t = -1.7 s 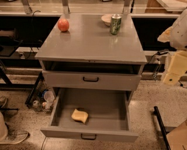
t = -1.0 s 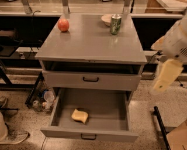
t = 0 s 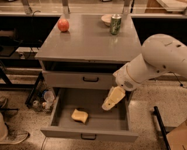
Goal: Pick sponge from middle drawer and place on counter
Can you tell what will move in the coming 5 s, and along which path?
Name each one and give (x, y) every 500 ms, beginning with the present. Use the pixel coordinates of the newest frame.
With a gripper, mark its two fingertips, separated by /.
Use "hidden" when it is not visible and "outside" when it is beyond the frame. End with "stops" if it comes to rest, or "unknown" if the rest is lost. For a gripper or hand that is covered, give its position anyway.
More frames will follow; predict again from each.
robot gripper: (104, 108)/(113, 74) (103, 111)/(112, 78) (99, 116)/(110, 87) (94, 120)/(107, 96) (89, 118)/(102, 101) (88, 118)/(100, 102) (86, 118)/(98, 104) (84, 119)/(95, 105) (80, 121)/(91, 107) (78, 121)/(88, 107) (77, 121)/(85, 108)

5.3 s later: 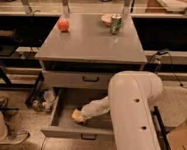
yellow sponge: (80, 116) (81, 115) (85, 113) (91, 111) (95, 111) (97, 109) (100, 101) (101, 99) (107, 90) (118, 74) (122, 65)
robot gripper: (75, 121)/(83, 108) (76, 118)/(80, 109) (80, 116)/(84, 106) (86, 114)/(89, 104) (90, 114)/(94, 104) (91, 112)/(96, 101) (94, 105)/(98, 93) (94, 104)/(99, 91) (101, 95)/(106, 82) (111, 79)/(117, 65) (115, 70)/(121, 57)

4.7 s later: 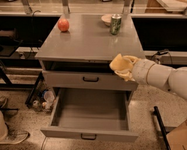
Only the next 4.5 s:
yellow sponge: (122, 67) (122, 64) (123, 53) (124, 38) (123, 32) (120, 32) (117, 34) (114, 37) (112, 42) (111, 46)
robot gripper: (115, 72)/(121, 59) (115, 69)/(121, 56) (116, 58)/(122, 44) (117, 43)/(124, 29) (116, 36)/(123, 24) (114, 34)/(121, 23) (111, 36)/(118, 25) (109, 39)/(116, 26) (107, 44)/(117, 23) (107, 47)/(118, 21)

